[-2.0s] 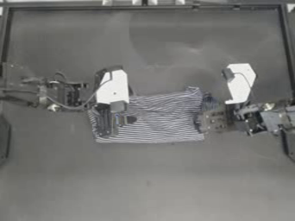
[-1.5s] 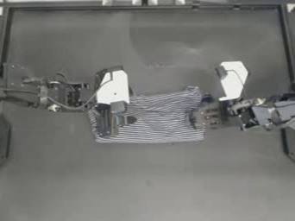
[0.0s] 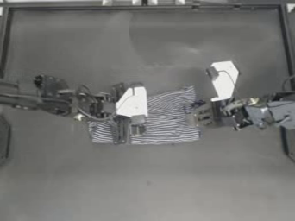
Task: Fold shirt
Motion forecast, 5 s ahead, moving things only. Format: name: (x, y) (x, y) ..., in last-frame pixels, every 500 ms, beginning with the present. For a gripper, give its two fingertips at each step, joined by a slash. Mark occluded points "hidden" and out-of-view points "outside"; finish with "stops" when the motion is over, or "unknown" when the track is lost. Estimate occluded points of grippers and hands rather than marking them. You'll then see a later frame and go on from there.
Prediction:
navy and white striped shirt: (147, 118) (151, 117) (155, 115) (158, 114) (158, 114) (158, 114) (159, 113) (162, 110) (157, 111) (154, 112) (152, 113)
robot's left gripper: (147, 108)/(149, 136) (151, 108)/(153, 135) (162, 107)/(164, 135) (168, 106)/(170, 134) (157, 95)/(159, 124) (134, 96)/(137, 124) (131, 99)/(134, 126) (148, 102)/(150, 129) (149, 102)/(152, 129) (139, 96)/(142, 124) (122, 91)/(125, 121)
robot's right gripper: (186, 121)/(187, 120) (186, 116)/(187, 116) (185, 105)/(186, 104) (190, 105)/(191, 104) (191, 105)/(193, 105) (191, 105)/(192, 105) (191, 105)/(192, 104) (188, 97)/(190, 97) (170, 99)/(172, 99) (167, 101)/(169, 101) (160, 105)/(162, 104)

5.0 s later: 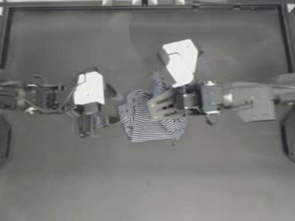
navy and white striped shirt: (152, 113) (149, 114) (146, 115) (144, 116) stops
robot's left gripper: (122, 91)/(125, 121) (106, 89)/(109, 119) (100, 89)/(104, 118) (98, 89)/(103, 117) (97, 86)/(103, 115) (102, 80)/(108, 110) (123, 72)/(129, 104) (144, 76)/(150, 105) (141, 73)/(148, 100) (134, 78)/(141, 104) (131, 84)/(137, 110)
robot's right gripper: (160, 105)/(162, 104) (143, 110)/(145, 110) (131, 118)/(139, 114) (112, 128)/(139, 113) (110, 132)/(138, 113) (122, 125)/(150, 105) (141, 119)/(164, 99) (154, 122)/(174, 102) (160, 120)/(176, 100) (152, 124)/(167, 104) (150, 128)/(166, 108)

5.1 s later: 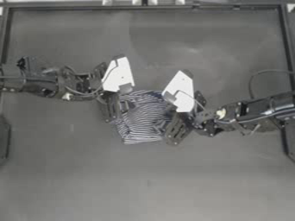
navy and white striped shirt: (143, 116) (143, 118) (143, 128) (144, 134) stops
robot's left gripper: (131, 85)/(137, 111) (134, 94)/(139, 120) (135, 105)/(140, 132) (138, 112)/(141, 138) (140, 102)/(143, 131) (138, 100)/(141, 129) (137, 100)/(139, 130) (139, 105)/(141, 133) (138, 107)/(141, 135) (138, 110)/(141, 136) (142, 106)/(145, 133)
robot's right gripper: (150, 128)/(165, 108) (151, 137)/(166, 116) (153, 149)/(167, 127) (154, 155)/(167, 131) (151, 151)/(162, 124) (153, 148)/(162, 118) (152, 150)/(161, 119) (147, 149)/(157, 119) (146, 149)/(156, 121) (144, 151)/(154, 125) (143, 154)/(152, 125)

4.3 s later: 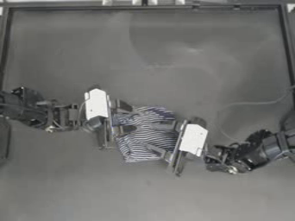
robot's left gripper: (138, 110)/(140, 136) (141, 109)/(144, 135) (141, 105)/(143, 134) (141, 114)/(140, 144) (138, 122)/(138, 152) (138, 130)/(138, 158) (135, 133)/(137, 160) (136, 133)/(137, 160) (137, 120)/(139, 148) (134, 105)/(138, 132) (131, 106)/(136, 132)
robot's right gripper: (145, 150)/(155, 124) (143, 153)/(153, 125) (145, 152)/(153, 124) (149, 132)/(158, 105) (149, 124)/(160, 98) (149, 129)/(161, 105) (150, 132)/(161, 108) (148, 133)/(159, 108) (154, 129)/(165, 103) (155, 136)/(165, 108) (158, 142)/(167, 114)

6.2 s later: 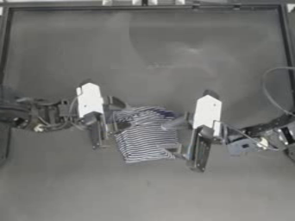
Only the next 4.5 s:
robot's left gripper: (131, 105)/(135, 132) (125, 104)/(129, 133) (121, 108)/(123, 137) (113, 109)/(114, 139) (102, 109)/(102, 140) (93, 110)/(93, 140) (86, 109)/(85, 140) (78, 109)/(77, 140) (72, 109)/(71, 140) (67, 108)/(66, 139)
robot's right gripper: (159, 147)/(166, 118) (157, 147)/(163, 119) (161, 146)/(166, 118) (166, 142)/(170, 114) (177, 137)/(180, 109) (190, 127)/(193, 99) (192, 127)/(194, 99) (199, 128)/(200, 99) (202, 128)/(203, 99) (206, 126)/(207, 97)

